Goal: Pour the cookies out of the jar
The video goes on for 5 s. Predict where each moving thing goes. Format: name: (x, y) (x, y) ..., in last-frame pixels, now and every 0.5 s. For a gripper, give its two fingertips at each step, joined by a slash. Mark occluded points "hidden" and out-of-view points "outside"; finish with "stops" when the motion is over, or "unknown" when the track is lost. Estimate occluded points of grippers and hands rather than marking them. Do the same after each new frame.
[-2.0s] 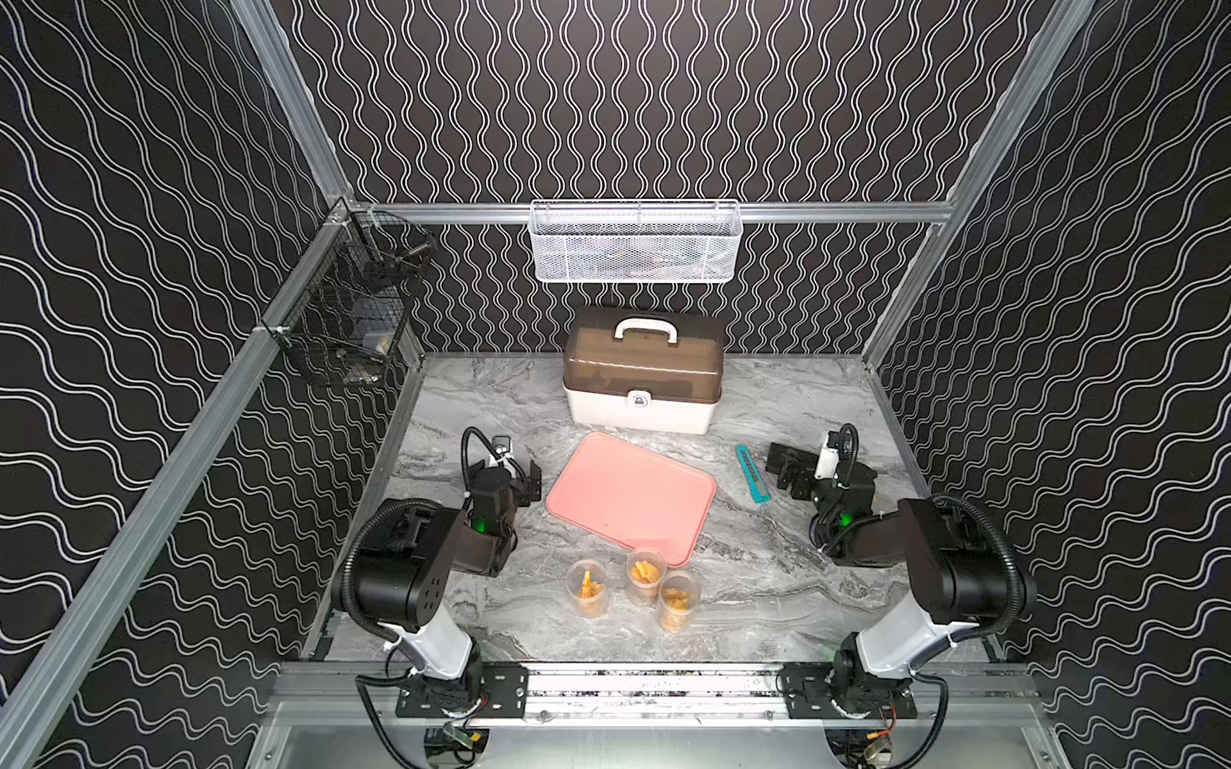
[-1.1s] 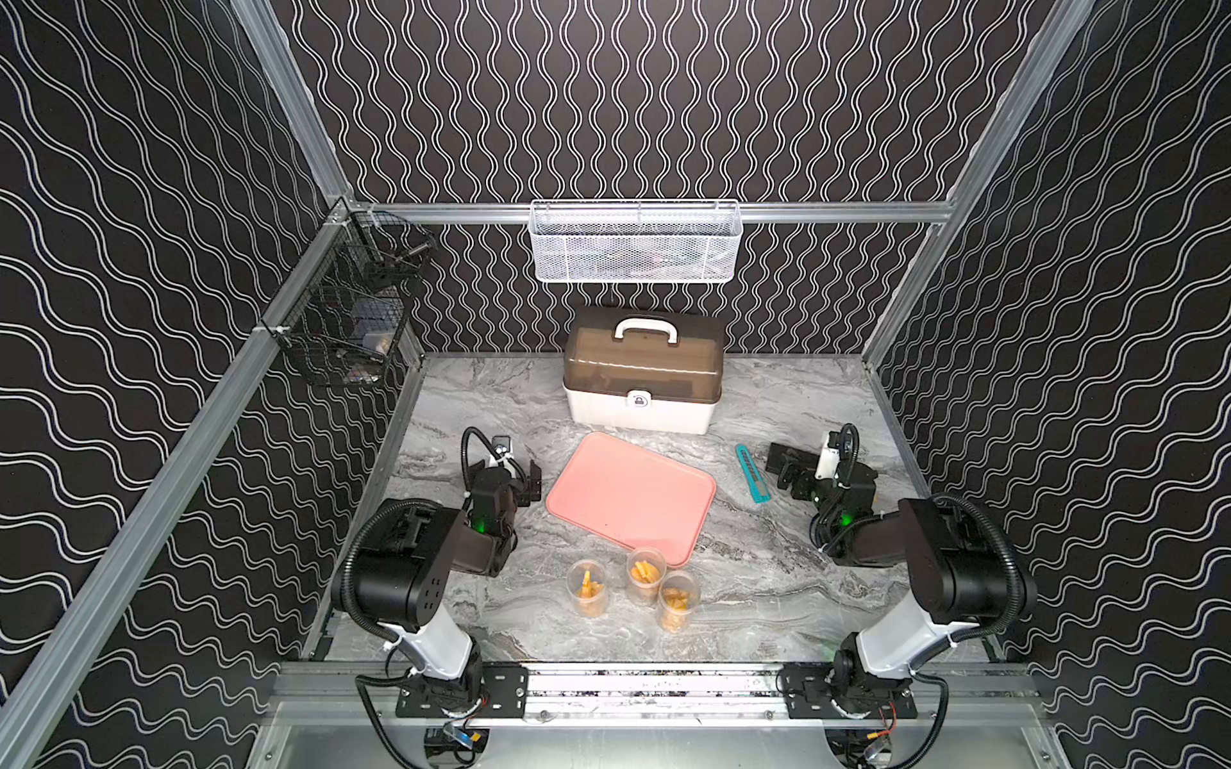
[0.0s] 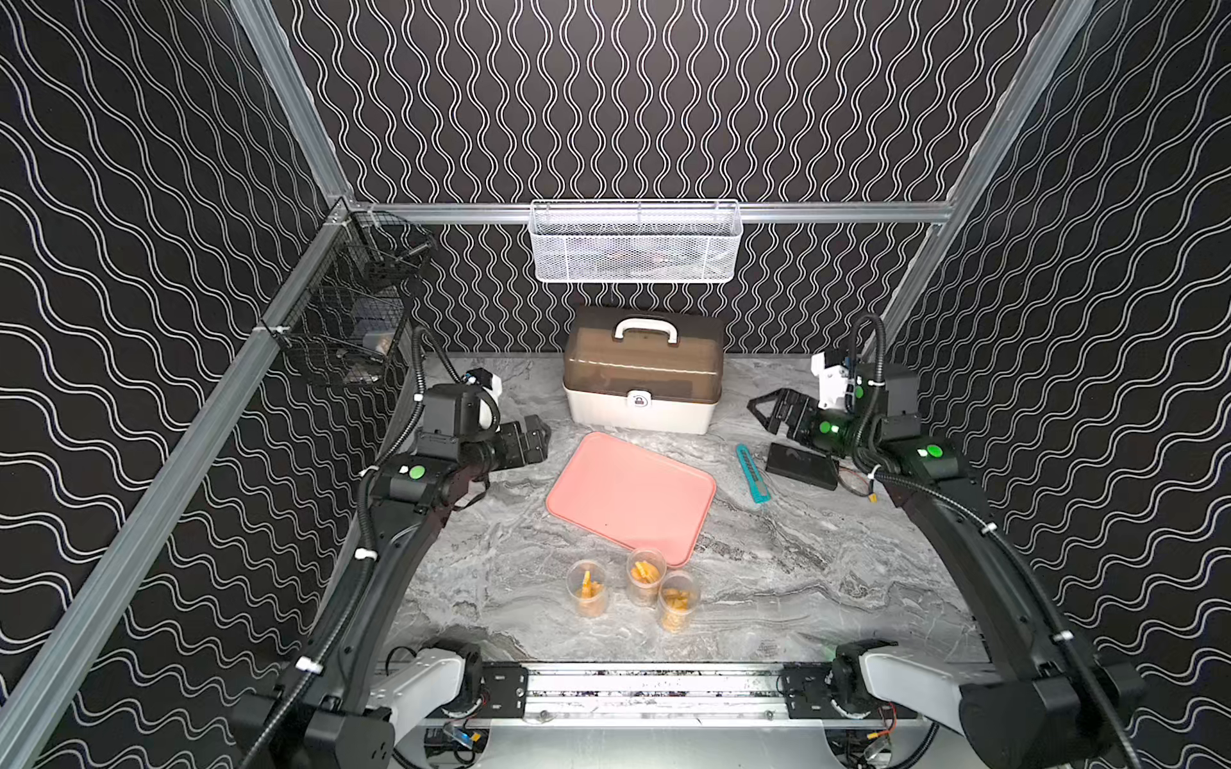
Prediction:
robot's left gripper: (501, 440)/(550, 431) (545, 495)/(589, 493) (538, 517)/(583, 514) (530, 520)/(578, 518) stops
robot's right gripper: (751, 404)/(788, 420) (719, 507)/(761, 515) (672, 593)/(723, 569) (656, 610)/(708, 581) (664, 611)/(716, 584) (664, 604)/(712, 582) (677, 604)/(720, 587) stops

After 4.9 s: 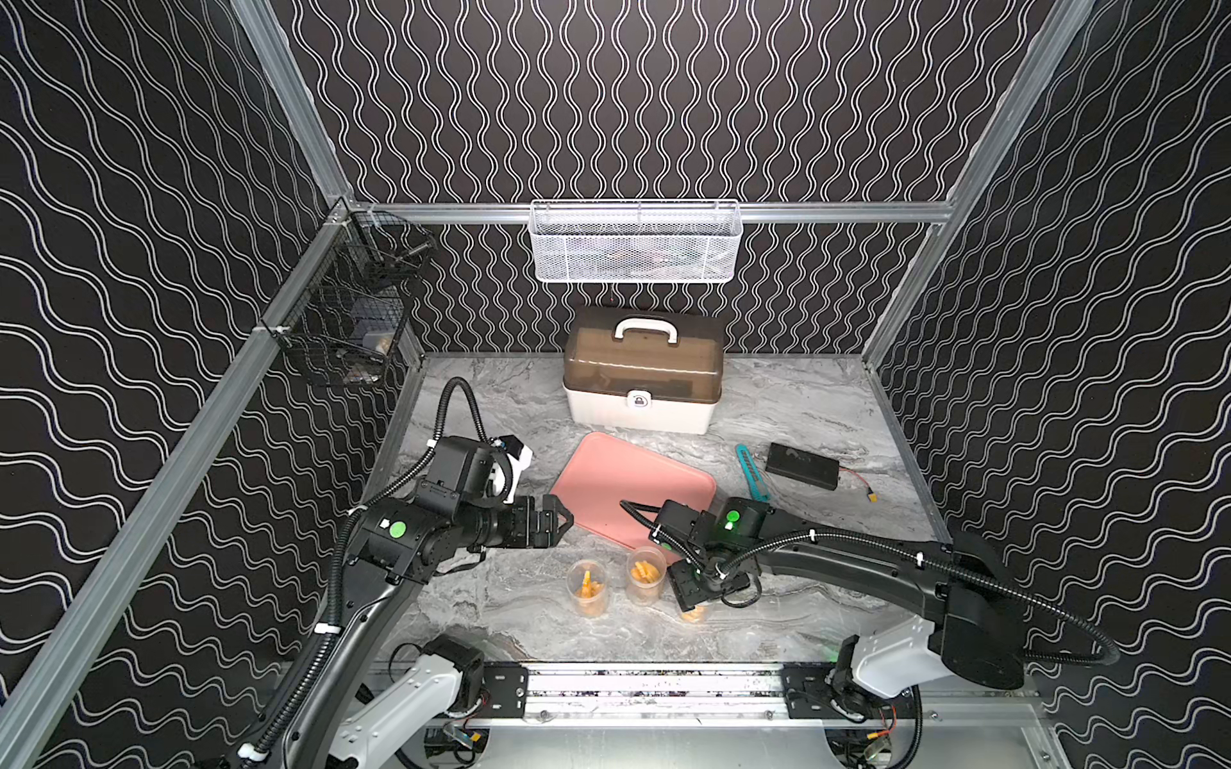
clear plastic jar: (692, 602) (694, 592) (719, 510) (688, 455) (651, 410) (632, 421) (624, 428) (622, 433) (622, 438) stops
clear jar lid: hidden hidden hidden (702, 431) (683, 412) (664, 421) (655, 429) (653, 435) (652, 439) stops
brown heart cookie: hidden hidden (717, 515) (687, 451) (658, 402) (629, 412) (617, 418) (616, 424) (615, 428) stops
round orange cookie: (694, 611) (694, 604) (715, 519) (682, 461) (650, 418) (623, 426) (611, 432) (610, 437) (610, 442) stops
orange fish-shaped cookie: (692, 615) (692, 608) (711, 523) (679, 465) (646, 422) (619, 431) (607, 438) (606, 443) (606, 448) stops
yellow cookie: (692, 617) (692, 608) (707, 519) (669, 457) (633, 410) (610, 422) (599, 430) (597, 435) (597, 440) stops
robot's left gripper: (523, 521)/(573, 521) (522, 520)/(572, 520) (528, 500)/(577, 497) (570, 465)/(601, 440) (593, 446)/(598, 408) (607, 436)/(607, 397) (608, 438)/(609, 400) (607, 434)/(609, 398) (608, 434)/(610, 401) (609, 433)/(610, 405) (609, 439)/(609, 411)
robot's right gripper: (681, 598)/(717, 584) (687, 587)/(722, 576) (718, 506)/(753, 509) (697, 444)/(719, 459) (669, 406)/(679, 424) (631, 416)/(642, 432) (633, 422)/(644, 437) (632, 429)/(643, 443) stops

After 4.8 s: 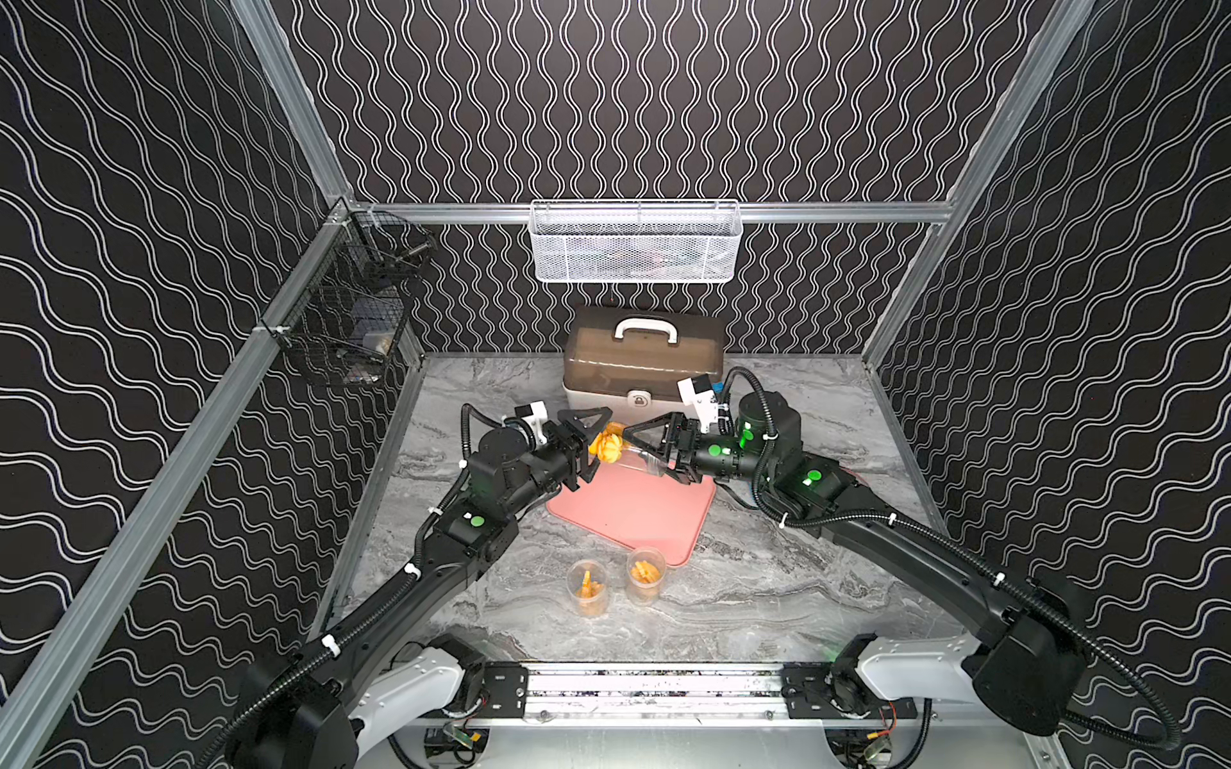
robot's right gripper: (624, 433)/(639, 452) (645, 420)/(663, 445) (641, 428)/(656, 455) (636, 432)/(648, 455) (637, 436)/(649, 458) (635, 439)/(645, 458) (637, 441)/(647, 459) (640, 444)/(650, 457) (640, 451)/(653, 458) (645, 453)/(661, 454) (648, 455)/(666, 449)

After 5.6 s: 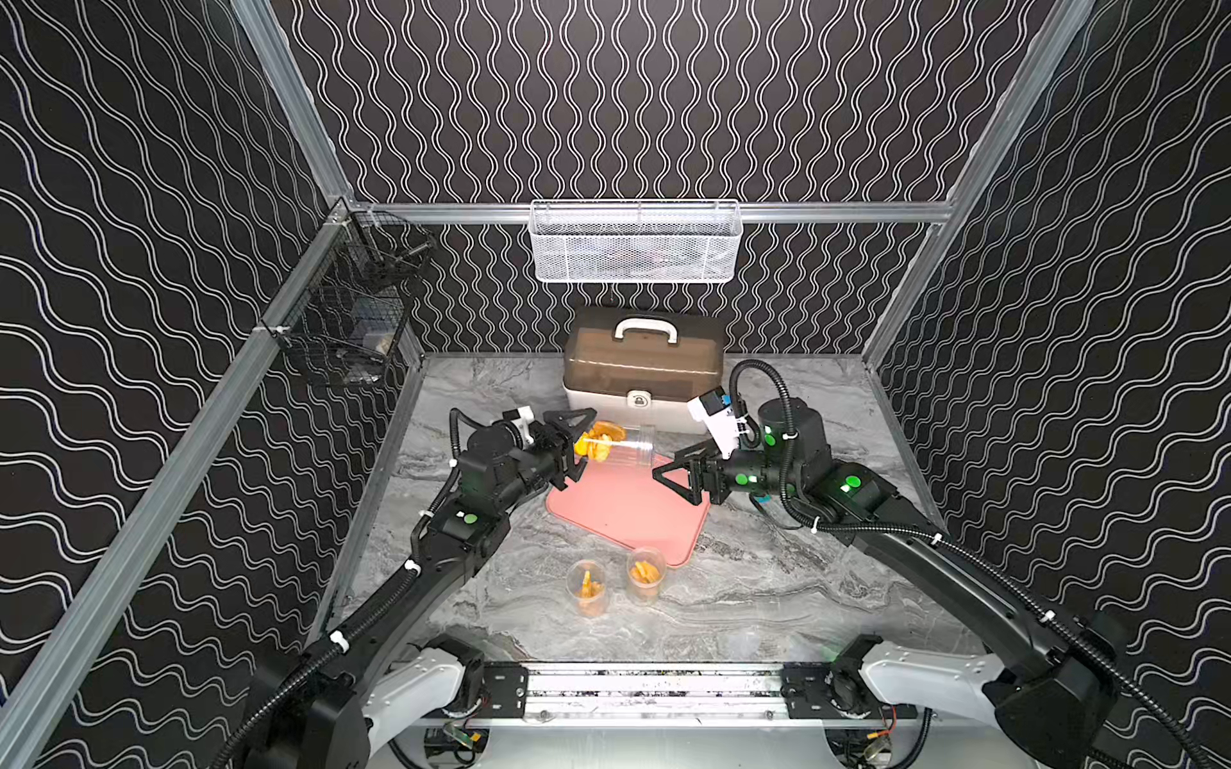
robot's right gripper: (653, 473)/(675, 457) (650, 446)/(673, 459) (638, 440)/(655, 471) (641, 431)/(655, 460) (638, 431)/(650, 457) (646, 428)/(655, 450) (640, 431)/(648, 453) (639, 438)/(646, 458) (640, 438)/(647, 456) (652, 448)/(665, 449) (655, 460)/(671, 444)

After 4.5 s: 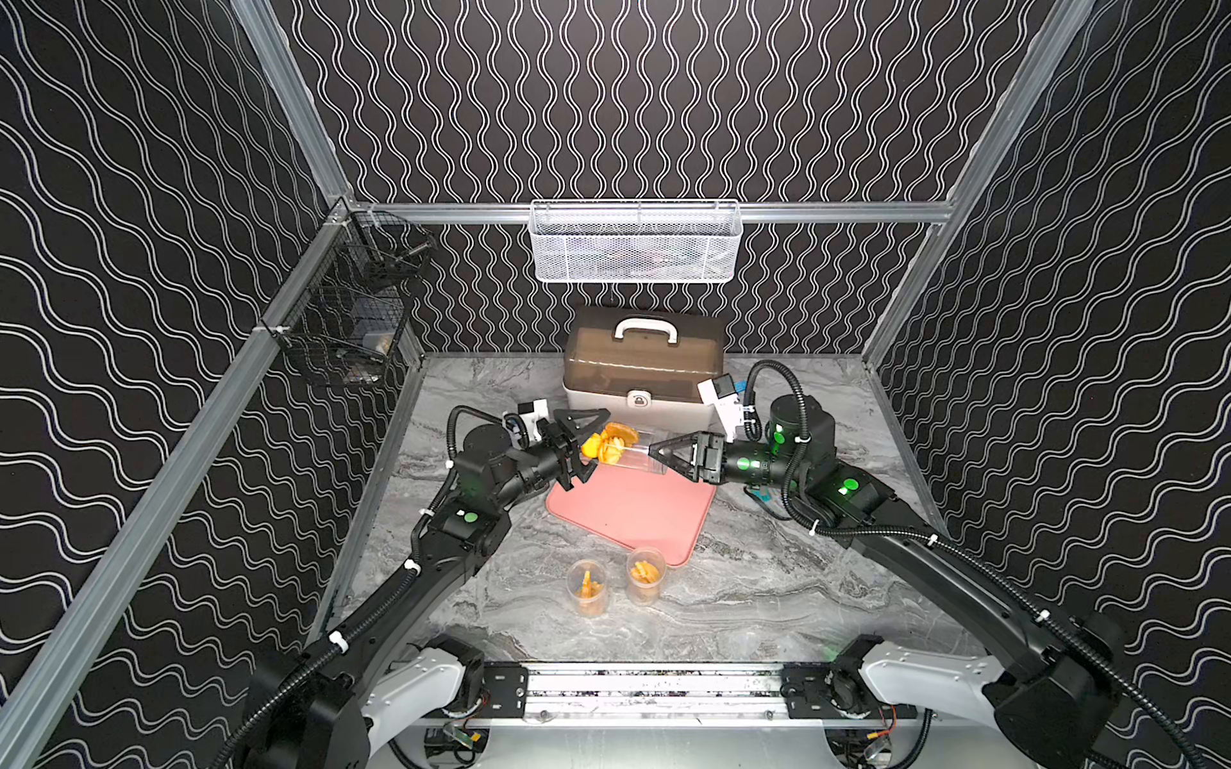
clear plastic jar: (625, 452) (627, 454) (624, 455) (613, 452) (596, 451) (582, 459) (581, 459) (579, 461) (579, 463) (583, 470) (587, 478)
clear jar lid: (660, 458) (664, 461) (675, 469) (696, 477) (724, 486) (750, 515) (748, 533) stops
brown heart cookie: (621, 436) (623, 440) (620, 443) (613, 442) (600, 442) (587, 451) (587, 452) (585, 454) (585, 456) (590, 465) (596, 475)
round orange cookie: (612, 452) (614, 456) (610, 457) (603, 455) (589, 455) (576, 463) (575, 463) (573, 465) (575, 467) (582, 475) (590, 484)
orange fish-shaped cookie: (608, 458) (610, 461) (607, 461) (599, 458) (584, 457) (572, 465) (571, 465) (569, 467) (571, 469) (578, 477) (584, 485)
yellow cookie: (591, 448) (594, 450) (591, 451) (582, 451) (567, 451) (557, 459) (556, 459) (554, 461) (558, 463) (563, 468) (569, 473)
robot's left gripper: (606, 438)/(605, 411) (609, 443)/(608, 415) (609, 447)/(608, 420) (595, 440)/(592, 413) (579, 447)/(577, 419) (567, 457)/(566, 430) (566, 458)/(566, 431) (564, 458)/(565, 432) (565, 458)/(569, 433) (570, 472)/(577, 448) (574, 470)/(586, 449)
robot's right gripper: (652, 448)/(665, 449) (655, 460)/(671, 444) (655, 479)/(670, 445) (670, 483)/(687, 450) (714, 478)/(744, 473) (740, 521)/(772, 532) (735, 539)/(769, 551) (730, 528)/(774, 544) (726, 514)/(767, 534) (718, 511)/(755, 531) (716, 511)/(753, 531)

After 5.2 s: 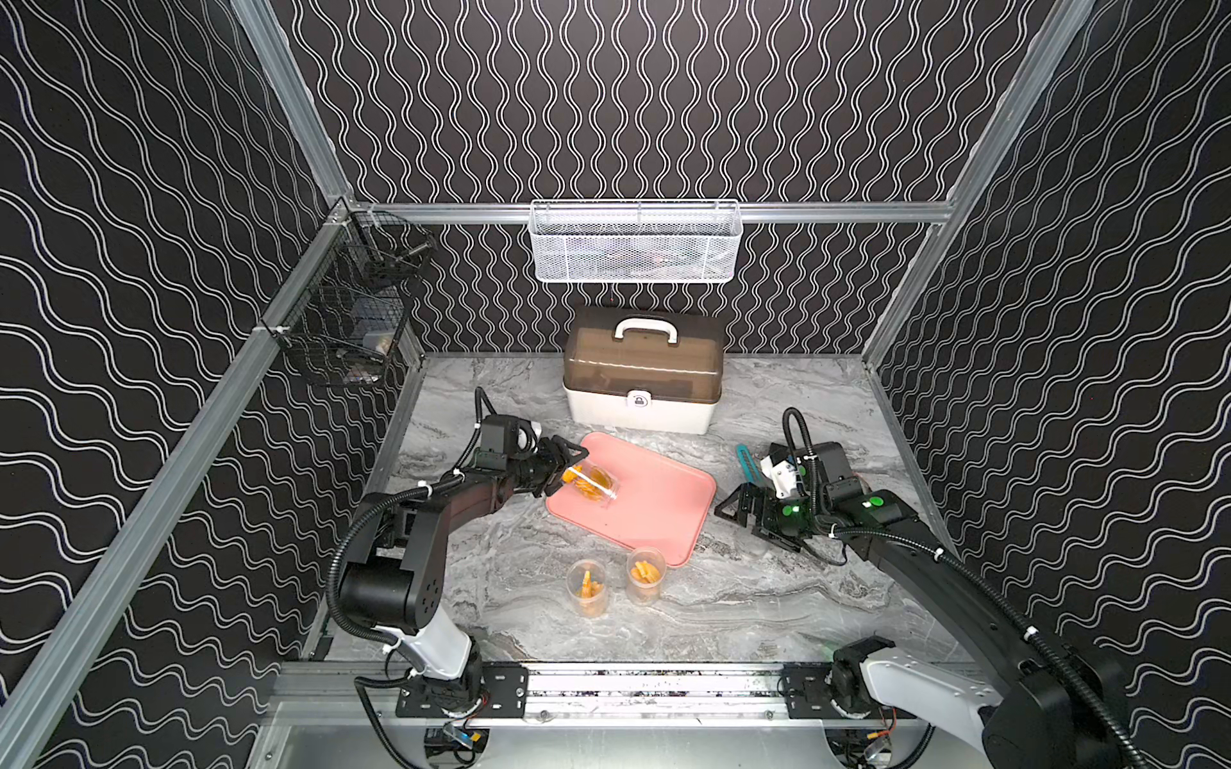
brown heart cookie: (598, 479) (603, 481) (612, 492) (626, 514) (640, 536) (649, 538) stops
round orange cookie: (592, 486) (597, 489) (609, 494) (630, 503) (652, 511) stops
orange fish-shaped cookie: (587, 488) (591, 491) (598, 497) (608, 509) (617, 521) stops
yellow cookie: (571, 475) (574, 476) (582, 481) (601, 491) (619, 502) (628, 506) stops
robot's left gripper: (574, 471)/(587, 451) (577, 470)/(590, 451) (582, 463)/(597, 445) (583, 464)/(598, 446) (581, 469)/(598, 453) (581, 459)/(598, 442) (580, 455)/(597, 439) (579, 450)/(597, 434) (574, 446)/(589, 428) (572, 441)/(584, 421) (577, 454)/(579, 430)

